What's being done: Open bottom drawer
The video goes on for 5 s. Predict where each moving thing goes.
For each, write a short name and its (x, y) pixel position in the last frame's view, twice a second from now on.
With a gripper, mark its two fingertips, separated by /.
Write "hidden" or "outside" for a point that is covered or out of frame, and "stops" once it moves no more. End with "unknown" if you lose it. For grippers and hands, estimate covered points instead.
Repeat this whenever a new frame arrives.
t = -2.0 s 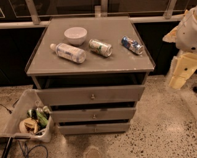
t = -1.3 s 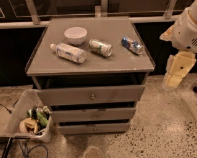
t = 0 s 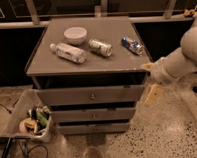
robot gripper: (141, 66)/(147, 105) (138, 71)/(145, 110) (134, 80)/(141, 119) (130, 96)/(138, 135) (128, 115)/(135, 157) (125, 118)/(131, 157) (122, 118)/(124, 156) (120, 118)/(123, 156) (120, 118)/(123, 154) (120, 119)/(122, 151) (119, 120)/(120, 151)

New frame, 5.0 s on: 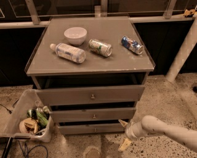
robot gripper: (119, 120)/(120, 151) (117, 121)/(118, 151) (114, 123)/(115, 151) (110, 124)/(111, 151) (107, 125)/(108, 151) (107, 123)/(107, 148) (108, 123)/(106, 148) (109, 122)/(107, 147) (111, 121)/(108, 146) (111, 121)/(107, 140) (110, 121)/(107, 136)

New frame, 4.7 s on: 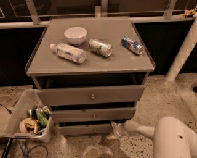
robot gripper: (110, 121)/(106, 138) (110, 121)/(107, 135) (110, 122)/(107, 132) (110, 124)/(108, 132) (109, 126)/(108, 132) (109, 127)/(108, 132) (108, 128)/(108, 132) (108, 128)/(108, 136) (111, 125)/(108, 144) (112, 124)/(109, 146) (111, 127)/(108, 140)

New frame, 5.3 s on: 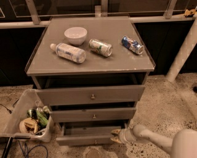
grey wooden drawer with knob: (94, 133) (94, 136) (95, 137) (95, 137) (95, 136) (95, 136) (95, 136) (95, 137) (95, 139) (95, 141) (95, 142)
robot gripper: (111, 132)/(110, 139) (112, 138)/(112, 143) (113, 138)/(113, 145) (114, 136)/(112, 146) (115, 133)/(112, 148) (117, 130)/(113, 155) (115, 132)/(112, 157) (113, 136)/(111, 153) (112, 141)/(111, 152) (112, 145)/(112, 154) (112, 148)/(112, 156)

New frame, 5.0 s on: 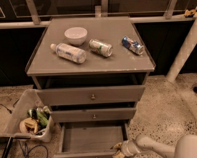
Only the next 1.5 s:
robot gripper: (112, 148)/(112, 156) (113, 146)/(112, 156) (114, 144)/(112, 156) (118, 138)/(116, 157)

